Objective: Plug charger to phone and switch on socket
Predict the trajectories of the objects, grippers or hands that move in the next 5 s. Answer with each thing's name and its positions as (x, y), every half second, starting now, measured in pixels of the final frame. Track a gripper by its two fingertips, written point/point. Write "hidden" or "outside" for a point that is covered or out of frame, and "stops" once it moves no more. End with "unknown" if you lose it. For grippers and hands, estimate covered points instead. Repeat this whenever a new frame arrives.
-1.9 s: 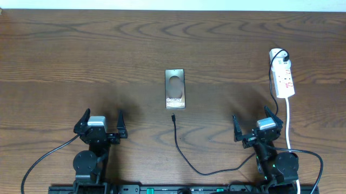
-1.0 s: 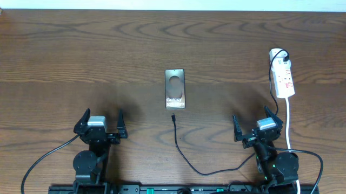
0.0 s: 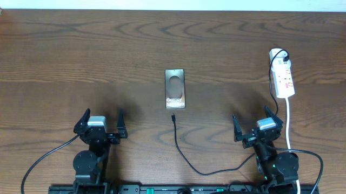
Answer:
robot's left gripper: (91, 110)/(121, 111) (91, 110)/(121, 111) (91, 110)/(121, 111) (91, 110)/(121, 111) (91, 110)/(121, 111) (91, 110)/(121, 111) (91, 110)/(121, 111) (91, 118)/(120, 118) (104, 114)/(133, 114) (118, 79)/(147, 78) (134, 77)/(162, 79)

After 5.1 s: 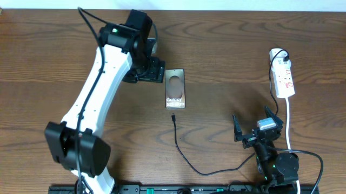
robot's left gripper: (139, 78)/(161, 80) (158, 78)/(159, 78) (158, 82)/(176, 82) (162, 84)/(185, 85) (163, 84)/(186, 85) (163, 86)/(185, 87) (164, 85)/(187, 87) (163, 91)/(185, 89) (167, 90)/(183, 90) (167, 92)/(187, 92) (166, 94)/(184, 94)

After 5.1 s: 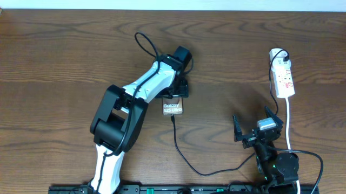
Galaxy smartphone: (173, 95) (177, 93) (183, 92) (186, 90) (184, 89) (183, 87) (184, 87) (185, 90) (178, 95) (169, 101) (163, 106)
robot's left gripper: (164, 96)/(182, 95) (170, 94)/(188, 93) (175, 94)/(193, 93) (177, 92)/(195, 90) (179, 92)/(196, 90) (176, 89)/(193, 87) (177, 88)/(194, 86) (177, 86)/(194, 81) (166, 78)/(179, 69) (162, 79)/(175, 69) (142, 87)/(159, 79)
robot's right gripper: (234, 116)/(263, 108) (227, 119)/(254, 105) (232, 111)/(258, 101) (215, 97)/(230, 93) (194, 97)/(207, 98) (181, 96)/(190, 97) (188, 96)/(188, 96) (193, 87)/(193, 87) (188, 101)/(188, 101) (179, 107)/(179, 107) (171, 113)/(171, 113)

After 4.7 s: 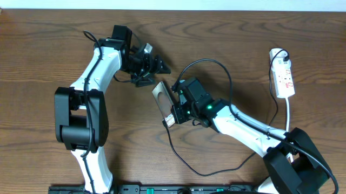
Galaxy smartphone: (164, 105) (162, 106) (161, 112) hidden hidden (169, 115) (172, 95) (172, 67) (171, 58) (170, 52) (170, 47)
robot's left gripper: (156, 81)/(170, 72) (135, 90)/(152, 84) (133, 91)/(150, 85) (132, 92)/(150, 86) (132, 92)/(150, 86) (133, 92)/(150, 86) (140, 70)/(149, 60) (151, 59)/(152, 51) (167, 58)/(168, 54) (175, 50)/(176, 49) (180, 46)/(180, 46)
robot's right gripper: (174, 111)/(174, 111) (171, 113)/(171, 113) (168, 120)/(168, 120) (176, 132)/(176, 132) (176, 144)/(179, 141) (178, 140)/(178, 140) (183, 113)/(183, 113) (176, 84)/(176, 84) (172, 78)/(172, 78) (170, 74)/(170, 74) (167, 70)/(167, 70)

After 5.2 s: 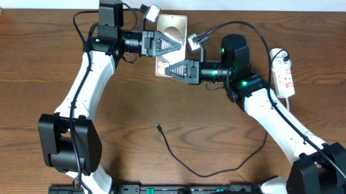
Galaxy smartphone: (171, 46) (160, 60) (149, 73) (141, 78) (133, 77) (126, 76) (126, 75) (126, 74) (134, 67) (137, 64) (136, 63)
black charger cable: (247, 160) (247, 160) (247, 160) (250, 159) (255, 158) (260, 158) (261, 157) (262, 156) (254, 147) (244, 138) (235, 136)
robot's left gripper: (181, 46)/(181, 47) (174, 68)/(175, 68) (155, 76)/(156, 76) (130, 71)/(131, 71) (126, 75)/(126, 74) (126, 75)/(126, 74) (128, 74)/(129, 73) (129, 73)/(129, 73) (142, 62)/(143, 62) (145, 62)/(145, 62) (150, 62)/(150, 62)
robot's right gripper: (167, 71)/(168, 70) (187, 77)/(198, 78) (192, 108)/(207, 105) (164, 146)/(177, 133) (183, 135)/(192, 127) (189, 122)/(203, 117) (196, 116)/(202, 116) (201, 115)/(201, 115) (180, 101)/(180, 101) (165, 107)/(165, 107) (151, 111)/(151, 111)

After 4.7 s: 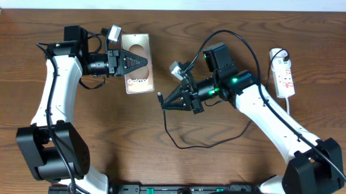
Galaxy smartphone: (137, 64) (135, 63) (132, 62) (134, 58) (152, 52) (163, 47) (173, 47) (181, 47) (186, 45) stops
black charger cable: (240, 135) (231, 136) (223, 137) (225, 136) (234, 135) (239, 134) stops
robot's left gripper: (146, 61)/(146, 61) (146, 61)/(146, 61) (140, 59)/(140, 59) (141, 56)/(141, 56) (161, 47)/(161, 46) (169, 47)/(169, 47) (183, 48)/(183, 48) (194, 51)/(194, 51) (194, 45)/(195, 45) (194, 46)/(194, 46) (194, 48)/(194, 48)
robot's right gripper: (163, 107)/(163, 107) (144, 105)/(144, 105) (143, 108)/(143, 108) (146, 109)/(146, 109) (161, 108)/(161, 108) (176, 111)/(176, 111) (180, 99)/(180, 99) (180, 96)/(180, 96) stops

